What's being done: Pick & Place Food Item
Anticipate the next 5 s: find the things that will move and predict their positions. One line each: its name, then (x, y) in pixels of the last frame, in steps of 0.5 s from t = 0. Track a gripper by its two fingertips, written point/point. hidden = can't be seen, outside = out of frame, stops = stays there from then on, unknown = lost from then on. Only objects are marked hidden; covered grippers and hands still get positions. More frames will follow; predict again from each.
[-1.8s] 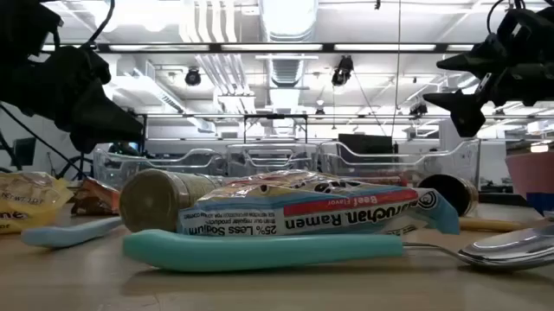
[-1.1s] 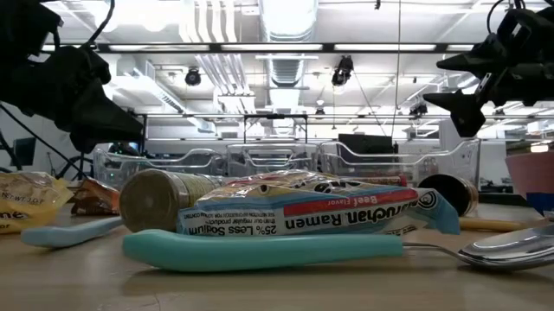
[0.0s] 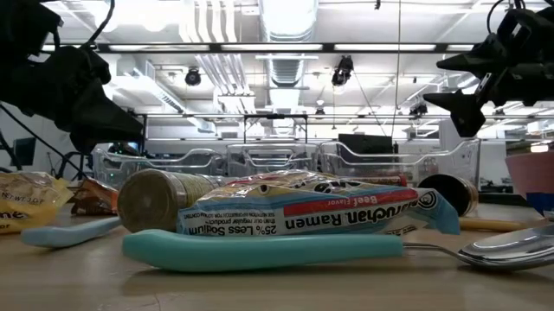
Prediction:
robot's left gripper: (144, 138)/(143, 128) (144, 138)/(143, 128) (144, 138)/(143, 128) (157, 98)/(155, 82) (160, 55)/(155, 34) (160, 61)/(156, 40) (161, 50)/(157, 29) (163, 35)/(159, 13) (163, 26)/(159, 4) (159, 33)/(156, 12) (159, 35)/(157, 15)
robot's right gripper: (436, 68)/(424, 97) (436, 68)/(424, 98) (436, 68)/(424, 97) (436, 68)/(424, 97) (436, 68)/(424, 98) (436, 67)/(424, 97) (433, 67)/(423, 99) (431, 49)/(419, 77) (420, 34)/(413, 59) (412, 25)/(405, 48) (409, 29)/(400, 51)

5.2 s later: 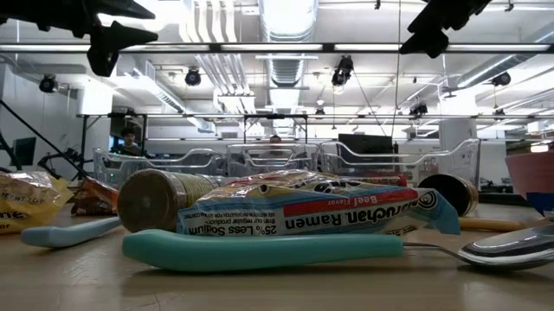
robot's left gripper: (159, 37)/(157, 17) (159, 40)/(158, 20) (159, 40)/(158, 21) (159, 40)/(158, 21) (159, 41)/(157, 22) (157, 49)/(156, 30) stops
robot's right gripper: (409, 32)/(400, 52) (422, 27)/(403, 46) (435, 16)/(407, 36) (440, 17)/(408, 34) (447, 24)/(412, 43) (475, 30)/(428, 50) (501, 56)/(447, 73) (516, 73)/(457, 87) (521, 99)/(460, 110) (539, 130)/(474, 140) (499, 155)/(440, 154)

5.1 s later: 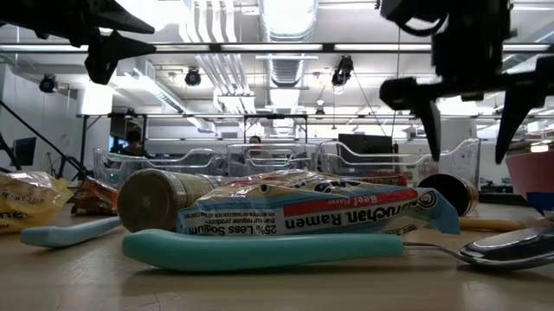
orange spice jar with black lid: (448, 195) (449, 195) (451, 194) (435, 151) (419, 107) (388, 73) (338, 55) (306, 50) (274, 48) (269, 42) (270, 36)
robot's left gripper: (157, 50)/(155, 31) (156, 53)/(154, 35) (156, 53)/(154, 35) (156, 53)/(154, 35) (159, 39)/(157, 19) (183, 21)/(183, 5) (217, 42)/(216, 20) (235, 36)/outside (249, 45)/(243, 3) (258, 36)/outside (254, 32)/outside
robot's right gripper: (496, 166)/(437, 164) (476, 202)/(421, 195) (481, 212)/(435, 207) (471, 208)/(442, 205) (463, 144)/(440, 148) (377, 79)/(371, 92) (345, 63)/(340, 76) (292, 39)/(293, 53) (271, 51)/(272, 65) (267, 44)/(268, 59) (267, 38)/(268, 54)

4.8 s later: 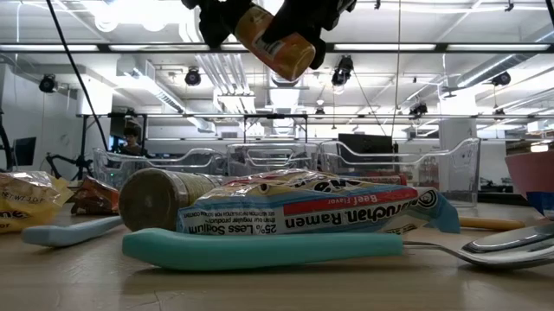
orange spice jar with black lid: (270, 39) (270, 33) (270, 33) (269, 32) (253, 34) (214, 67) (176, 99) (148, 126) (137, 145) (126, 163) (123, 171)
robot's left gripper: (256, 27)/(251, 2) (254, 42)/outside (253, 32)/(248, 5) (251, 29)/(246, 4) (238, 34)/(233, 9) (198, 52)/(200, 38) (157, 96)/(166, 89) (139, 116)/(149, 113) (123, 129)/(132, 128) (121, 151)/(129, 152) (121, 157)/(130, 158)
robot's right gripper: (268, 39)/(268, 55) (267, 34)/(268, 50) (268, 32)/(268, 48) (267, 26)/(267, 46) (268, 15)/(269, 54) (280, 10)/(286, 46) (310, 6)/(316, 38) (342, 9)/(348, 37) (375, 9)/(380, 41) (371, 20)/(377, 53) (369, 19)/(375, 51)

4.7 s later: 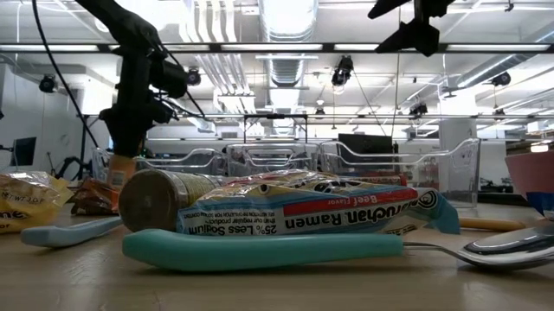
robot's left gripper: (121, 156)/(129, 157) (122, 157)/(131, 158) (120, 158)/(134, 159) (118, 157)/(132, 157) (120, 140)/(135, 140) (139, 106)/(155, 100) (142, 94)/(158, 86) (175, 69)/(188, 52) (196, 40)/(200, 14) (214, 22)/outside (215, 12)/outside
robot's right gripper: (370, 18)/(376, 51) (369, 19)/(375, 51) (370, 20)/(376, 52) (370, 21)/(376, 52) (369, 20)/(376, 52) (369, 26)/(377, 56) (367, 40)/(376, 63) (359, 43)/(368, 64) (360, 45)/(366, 67) (360, 49)/(366, 68) (366, 46)/(370, 67)

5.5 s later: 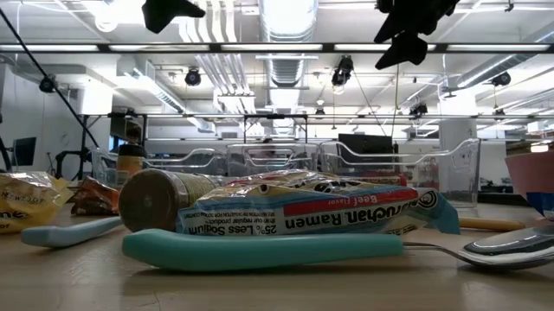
robot's left gripper: (203, 16)/outside (184, 42)/(172, 2) (163, 102)/(153, 85) (143, 125)/(134, 105) (159, 98)/(152, 67) (183, 92)/(164, 69) (208, 89)/(170, 67) (172, 113)/(187, 57) (206, 117)/(258, 70) (191, 137)/(236, 116) (184, 165)/(225, 155)
robot's right gripper: (376, 43)/(376, 68) (374, 45)/(378, 70) (375, 44)/(380, 71) (378, 44)/(381, 71) (383, 48)/(384, 74) (383, 48)/(384, 74) (384, 49)/(384, 75) (382, 60)/(386, 83) (381, 60)/(381, 81) (387, 54)/(385, 74) (392, 49)/(391, 71)

